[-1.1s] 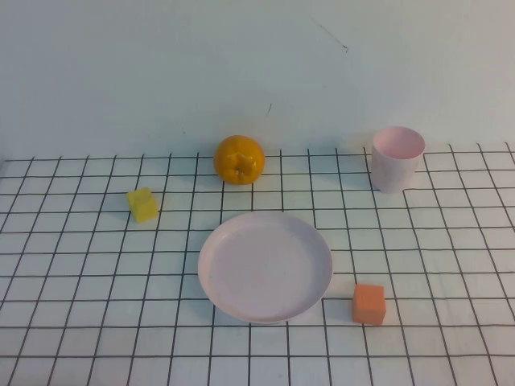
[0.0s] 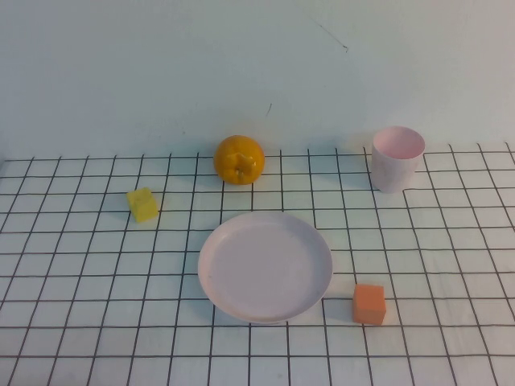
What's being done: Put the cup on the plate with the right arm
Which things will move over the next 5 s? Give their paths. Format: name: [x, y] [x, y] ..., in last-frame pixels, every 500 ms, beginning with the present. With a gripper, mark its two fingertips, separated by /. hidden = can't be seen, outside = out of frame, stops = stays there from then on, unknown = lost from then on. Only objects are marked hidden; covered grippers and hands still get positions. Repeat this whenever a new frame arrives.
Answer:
pink cup: [397, 159] [397, 159] [397, 159] [397, 159] [397, 159] [397, 159] [397, 161] [355, 184] [312, 208] [270, 232] [272, 236]
robot's right gripper: outside outside outside outside [409, 117]/[431, 102] [404, 140]/[426, 127] [414, 143]/[418, 141] [411, 134]/[412, 134] [303, 168]/[304, 167] [280, 203]/[281, 202] [282, 219]/[283, 217]

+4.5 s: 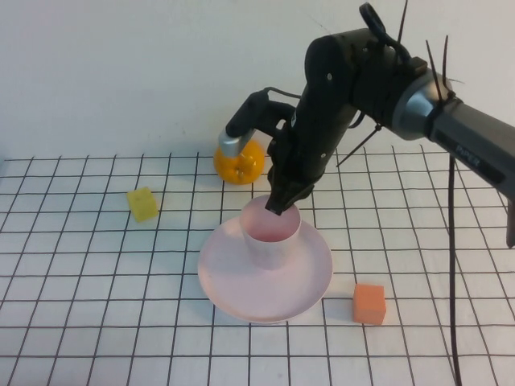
pink cup: [270, 232] [272, 236] [274, 241] [275, 246] stops
robot's right gripper: [280, 203]/[281, 202] [282, 219]/[283, 217] [269, 196]/[279, 180] outside outside outside outside outside outside outside outside

